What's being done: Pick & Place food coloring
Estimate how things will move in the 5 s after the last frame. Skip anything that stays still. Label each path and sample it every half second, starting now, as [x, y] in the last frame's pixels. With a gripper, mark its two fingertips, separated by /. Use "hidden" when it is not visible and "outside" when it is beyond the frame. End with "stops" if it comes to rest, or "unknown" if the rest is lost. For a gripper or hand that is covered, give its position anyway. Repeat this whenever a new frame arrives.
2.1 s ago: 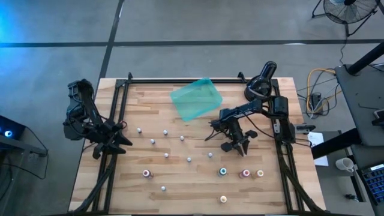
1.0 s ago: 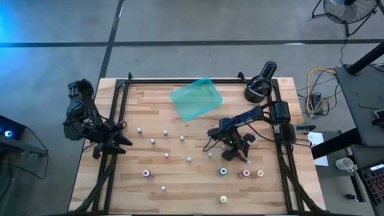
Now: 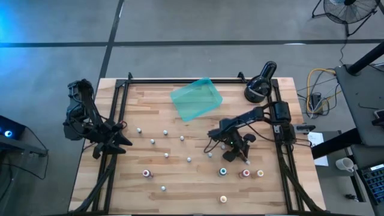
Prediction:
small white-capped food coloring bottle: [247, 161] [234, 153] [208, 144] [185, 130] [179, 120] [173, 109] [172, 106] [174, 100] stops
robot's left gripper: [134, 148]/[130, 155] [134, 148]/[130, 155] [134, 148]/[130, 155] [136, 141]/[132, 148] [134, 117]/[136, 126] [134, 104]/[138, 111] [156, 103]/[160, 112] [170, 100]/[172, 107] [171, 97]/[174, 104] stops
robot's right gripper: [245, 161]/[246, 159] [232, 151]/[234, 150] [198, 144]/[200, 144] [191, 125]/[193, 126] [182, 120]/[182, 121] [177, 109]/[178, 110] [175, 102]/[175, 104] [177, 98]/[177, 99] stops

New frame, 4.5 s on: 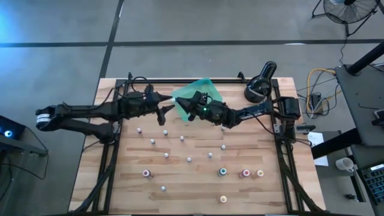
small white-capped food coloring bottle: [175, 100] [175, 100] [175, 100] [174, 100] [174, 98] [178, 94] [192, 92] [201, 90] [200, 91] stops
robot's left gripper: [172, 97]/[175, 104] [173, 98]/[175, 102] [173, 99]/[174, 100] [173, 98]/[174, 99] [173, 97]/[173, 98] [174, 95]/[175, 96] [194, 90]/[195, 90] [201, 84]/[202, 84] [199, 89]/[199, 90] [197, 90]/[198, 92] [197, 90]/[198, 93]
robot's right gripper: [177, 99]/[177, 100] [178, 99]/[178, 100] [178, 99]/[178, 100] [177, 99]/[177, 101] [177, 107]/[179, 111] [188, 114]/[193, 116] [210, 106]/[216, 108] stops

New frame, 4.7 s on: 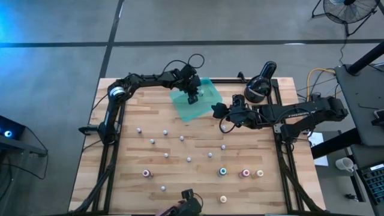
small white-capped food coloring bottle: [223, 128] hidden hidden hidden hidden hidden hidden hidden hidden hidden [209, 100]
robot's left gripper: [197, 90]/[198, 92] [196, 88]/[197, 91] [183, 91]/[184, 95] [164, 97]/[165, 100] stops
robot's right gripper: [212, 107]/[218, 108] [213, 108]/[219, 109] [218, 132]/[226, 131] [220, 129]/[227, 128] [221, 130]/[226, 129] [221, 128]/[224, 127] [223, 128]/[225, 128] [217, 122]/[219, 121] [213, 100]/[214, 99] [208, 99]/[210, 98] [209, 100]/[210, 100]

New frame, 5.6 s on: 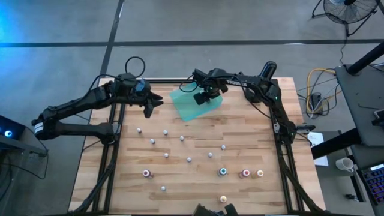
robot's left gripper: [162, 98]/[163, 102] [162, 98]/[163, 101] [161, 95]/[162, 98] [161, 95]/[162, 98] [161, 95]/[162, 98] [161, 95]/[162, 98] [161, 95]/[162, 98] [162, 101]/[164, 102] [137, 119]/[139, 121] [131, 124]/[133, 126] [134, 123]/[136, 125]
robot's right gripper: [207, 101]/[210, 99] [205, 95]/[210, 92] [203, 79]/[209, 76] [202, 80]/[208, 76] [201, 81]/[207, 78] [198, 89]/[204, 85] [197, 103]/[202, 98] [197, 108]/[202, 103] stops

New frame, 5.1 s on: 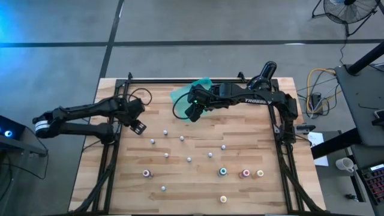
robot's left gripper: [134, 124]/[137, 126] [132, 122]/[137, 126] [133, 128]/[138, 132] [136, 128]/[141, 131] [137, 128]/[140, 130] [137, 128]/[139, 130] [138, 128]/[139, 129] [156, 111]/[157, 112] [174, 94]/[174, 95] [176, 97]/[177, 98] [177, 97]/[177, 98]
robot's right gripper: [194, 107]/[200, 102] [195, 105]/[201, 100] [196, 107]/[202, 102] [197, 106]/[203, 102] [197, 106]/[203, 101] [197, 106]/[203, 101] [197, 106]/[203, 101] [204, 106]/[210, 101] [217, 104]/[224, 100] [219, 106]/[227, 103] [219, 106]/[227, 103]

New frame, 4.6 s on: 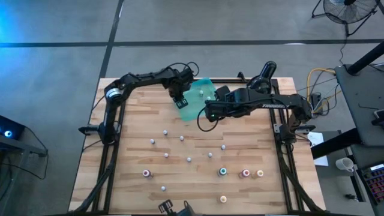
robot's left gripper: [177, 98]/[178, 99] [178, 97]/[178, 98] [178, 96]/[179, 98] [178, 93]/[179, 96] [178, 87]/[180, 90] [175, 81]/[177, 84] stops
robot's right gripper: [219, 106]/[227, 103] [219, 106]/[227, 103] [219, 106]/[227, 103] [219, 106]/[227, 103] [221, 109]/[228, 105] [221, 109]/[228, 105] [221, 111]/[228, 108] [219, 119]/[227, 116] [225, 142]/[232, 140] [221, 151]/[228, 149] [221, 151]/[228, 150]

